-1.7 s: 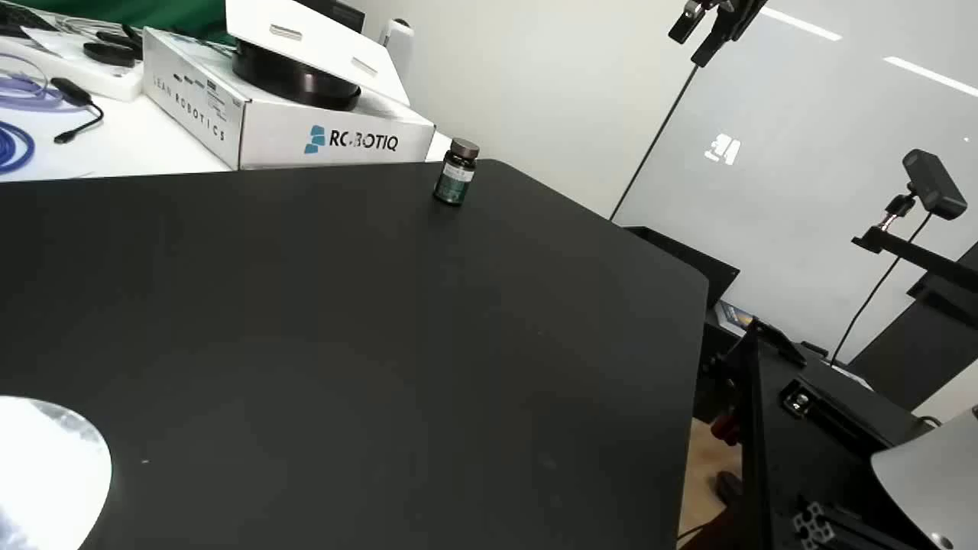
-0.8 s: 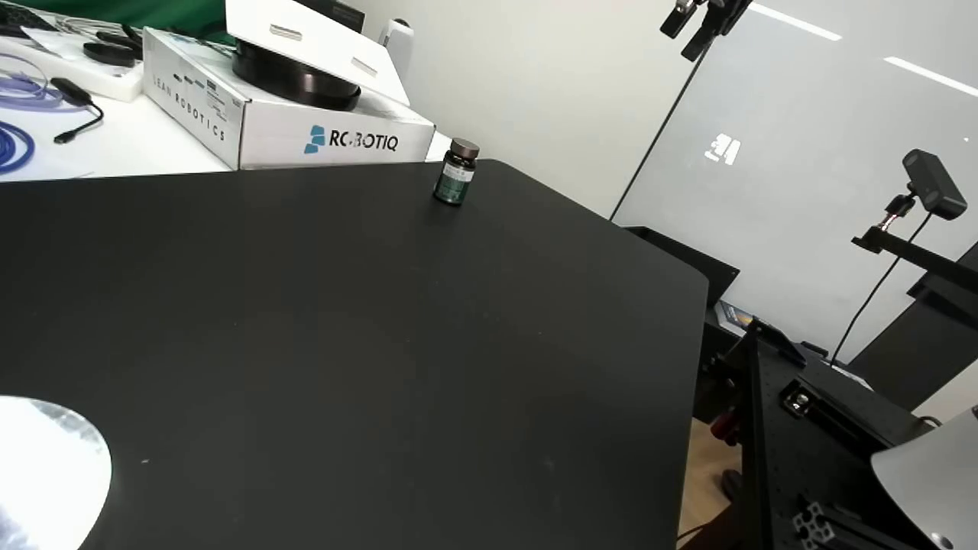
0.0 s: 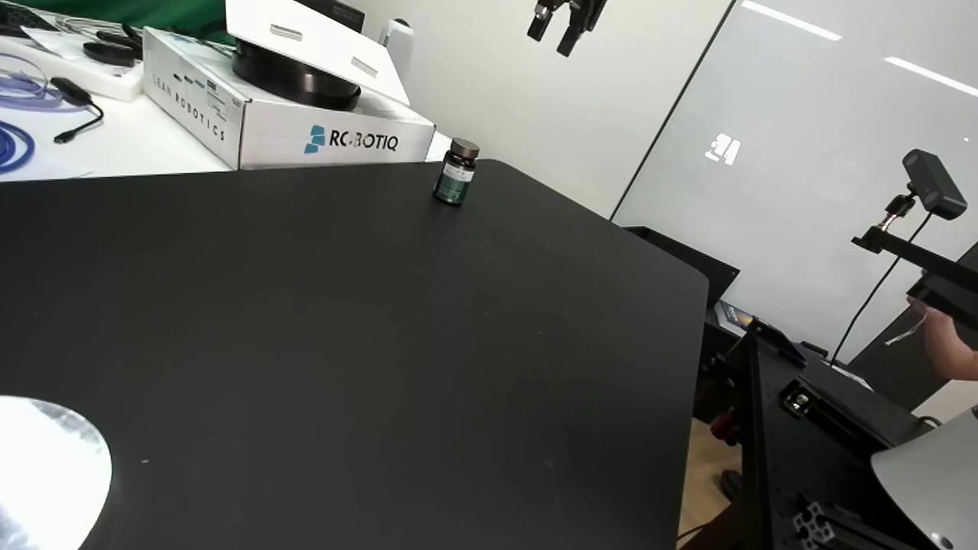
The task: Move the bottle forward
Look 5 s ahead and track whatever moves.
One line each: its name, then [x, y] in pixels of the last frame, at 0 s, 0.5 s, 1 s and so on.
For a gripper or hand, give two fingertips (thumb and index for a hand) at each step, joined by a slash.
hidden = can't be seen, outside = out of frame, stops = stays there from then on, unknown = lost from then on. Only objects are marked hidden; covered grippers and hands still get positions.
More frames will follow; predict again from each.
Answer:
operator's hand: outside [882, 283]/[871, 280] [881, 295]/[870, 293] [880, 309]/[868, 307] [909, 313]/[896, 313] [943, 315]/[929, 316] outside outside outside outside outside
gripper: [560, 53]/[533, 39] [516, 75]/[487, 66] [494, 104]/[465, 98] [489, 113]/[461, 106] [486, 118]/[458, 112] [483, 119]/[455, 113] [483, 120]/[455, 114] [476, 131]/[447, 126] [475, 138]/[446, 134] [472, 143]/[446, 140] [465, 148]/[454, 147]

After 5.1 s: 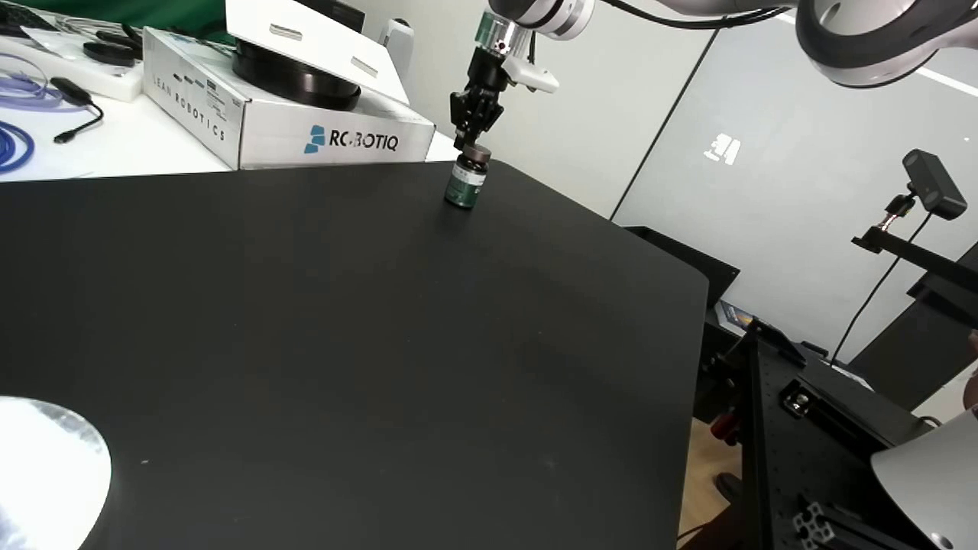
small dark bottle with green label: [468, 177] [468, 177] [468, 177] [468, 177] [468, 177] [469, 177] [476, 176] [483, 174] [491, 173] [541, 213] [593, 234]
gripper: [466, 149]/[458, 148] [480, 144]/[460, 144] [491, 141]/[459, 138] [487, 149]/[449, 140] [486, 154]/[445, 143] [496, 161]/[458, 151] [493, 162]/[467, 156] [488, 145]/[465, 142] [510, 147]/[493, 147] [555, 185]/[546, 193] [609, 204]/[606, 215]

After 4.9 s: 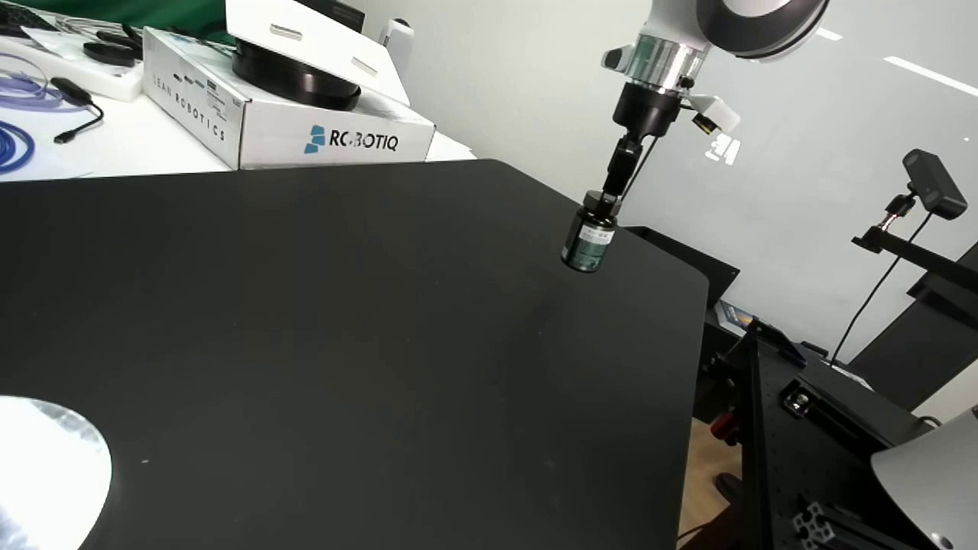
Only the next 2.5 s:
small dark bottle with green label: [590, 232] [616, 242] [611, 254] [607, 261] stops
gripper: [603, 203]/[599, 214] [631, 214]/[630, 225] [626, 226]/[624, 238] [622, 235]/[620, 247] [625, 223]/[621, 239] [639, 190]/[635, 203]

